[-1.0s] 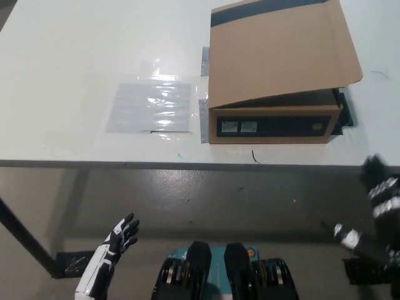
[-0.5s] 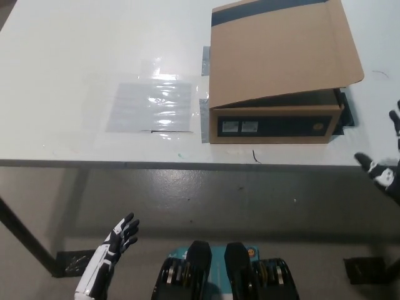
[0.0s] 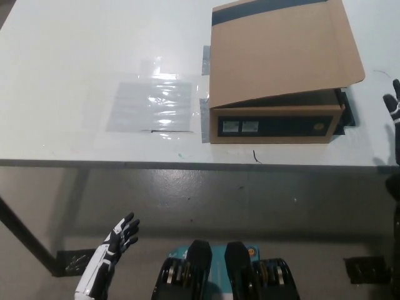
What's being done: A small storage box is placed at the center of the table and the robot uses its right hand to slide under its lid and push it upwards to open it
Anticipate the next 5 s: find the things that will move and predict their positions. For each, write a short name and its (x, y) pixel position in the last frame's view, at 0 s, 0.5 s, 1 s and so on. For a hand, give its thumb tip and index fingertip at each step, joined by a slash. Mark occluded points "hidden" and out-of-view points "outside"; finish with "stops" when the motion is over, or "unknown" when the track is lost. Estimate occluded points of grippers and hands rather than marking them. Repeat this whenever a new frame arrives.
brown cardboard box lid: (281, 49) (281, 49) (281, 49) (281, 48) (282, 41) (280, 39) (260, 29) (184, 30) (142, 53) (139, 42) (138, 45)
left robot hand: (133, 214)/(139, 221) (134, 212)/(141, 219) (136, 212)/(142, 219) (136, 210)/(143, 217) (137, 207)/(143, 214) (136, 206)/(142, 213) (136, 203)/(142, 210) (136, 202)/(142, 209) (142, 195)/(147, 202) stops
right robot hand: (386, 97)/(396, 81) (374, 85)/(371, 76) (358, 86)/(352, 80) (349, 85)/(341, 80) (338, 71)/(328, 68) (318, 68)/(307, 68) (275, 48)/(269, 51) (189, 48)/(197, 37) (121, 99)/(141, 88) (118, 69)/(142, 44) (174, 20)/(206, 0)

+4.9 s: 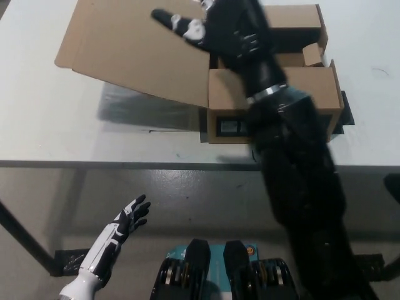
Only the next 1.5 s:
right robot hand: (153, 13)/(182, 0) (312, 62)/(359, 2) (363, 237)/(393, 193) (330, 256)/(364, 206)

